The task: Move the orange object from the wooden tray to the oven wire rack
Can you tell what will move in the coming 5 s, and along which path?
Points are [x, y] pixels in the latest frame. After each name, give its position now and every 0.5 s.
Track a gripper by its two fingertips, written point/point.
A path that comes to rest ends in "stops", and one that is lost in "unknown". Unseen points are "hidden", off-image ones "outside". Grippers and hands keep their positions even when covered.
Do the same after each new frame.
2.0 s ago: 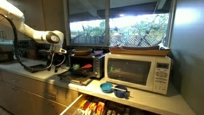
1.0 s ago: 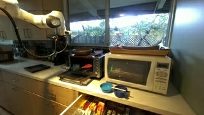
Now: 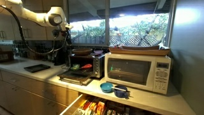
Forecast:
gripper: [72, 47]/[69, 45] [82, 44]/[82, 42] [88, 44]/[88, 41] [104, 50]/[106, 46] [110, 45]/[112, 41] [111, 44]/[115, 39] [116, 44]/[119, 37] [116, 45]/[119, 38] [117, 45]/[120, 39] [117, 47]/[120, 41] [117, 47]/[120, 41]

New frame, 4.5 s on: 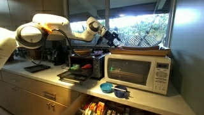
orange toy: [116, 49] [116, 49] [116, 49] [116, 48] [116, 43] [106, 37] [97, 31] [92, 36] [87, 42] [79, 46] [72, 50]
gripper: [117, 47]/[120, 40] [117, 47]/[120, 41] [119, 48]/[121, 44] [120, 46]/[120, 46] [121, 39]/[121, 38] [115, 25]/[115, 25] [101, 29]/[101, 28] [92, 36]/[92, 36] [92, 40]/[93, 40] [83, 42]/[83, 42] [75, 46]/[75, 46]

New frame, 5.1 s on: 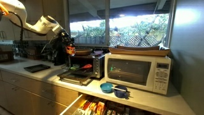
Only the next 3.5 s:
orange toy: [71, 50] [72, 53] [75, 56] [78, 60] [80, 62] [82, 65] [82, 66] [82, 67]
gripper: [75, 47]/[75, 46] [75, 48]/[76, 48] [80, 53]/[80, 53] [81, 57]/[81, 57] [83, 58]/[84, 57] [85, 61]/[85, 61] [86, 62]/[86, 62] [85, 60]/[87, 58]

